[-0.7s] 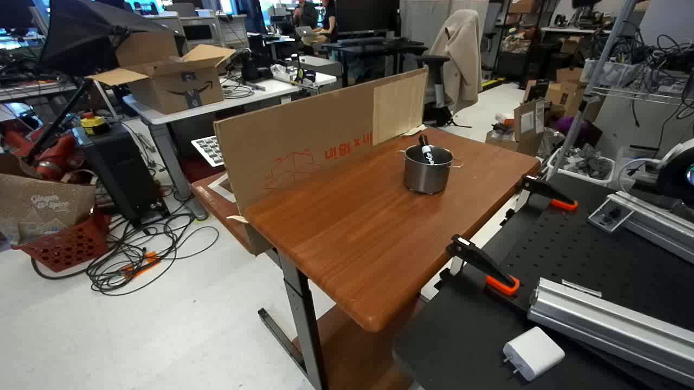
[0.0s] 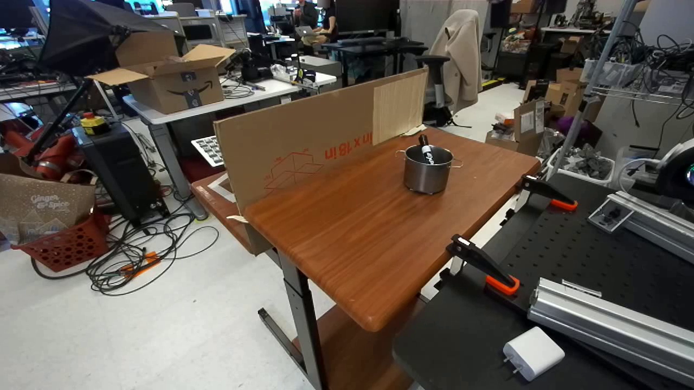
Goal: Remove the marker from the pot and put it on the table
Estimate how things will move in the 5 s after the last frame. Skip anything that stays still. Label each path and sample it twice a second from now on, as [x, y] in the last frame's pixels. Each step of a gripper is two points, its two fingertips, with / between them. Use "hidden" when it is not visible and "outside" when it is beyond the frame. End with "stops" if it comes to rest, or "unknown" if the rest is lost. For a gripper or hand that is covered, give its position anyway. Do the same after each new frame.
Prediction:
black and white marker: [428, 158] [428, 158] [428, 158] [428, 158] [426, 157] [422, 155] [418, 148] [415, 114] [399, 107] [385, 127] [384, 143]
gripper: [555, 11]/[504, 24] [486, 57]/[441, 63] [463, 100]/[421, 103] [450, 125]/[410, 127] [435, 139]/[405, 140] [421, 141]/[413, 141] [415, 129]/[408, 129] [419, 91]/[410, 89] [410, 91]/[402, 89] [397, 112]/[390, 109] [393, 132]/[387, 129]

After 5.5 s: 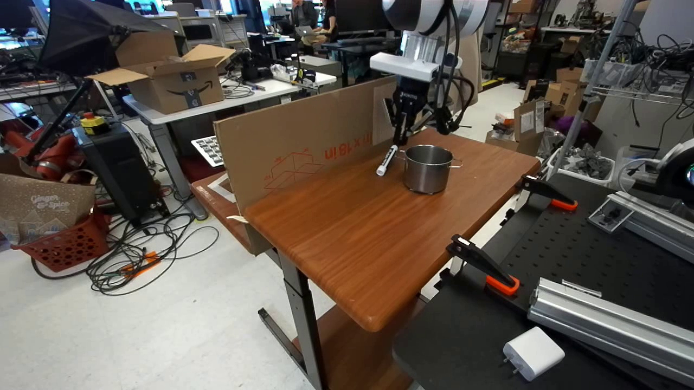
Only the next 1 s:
gripper: [403, 146]/[397, 144] [407, 155]/[401, 153] [415, 156]/[393, 151]

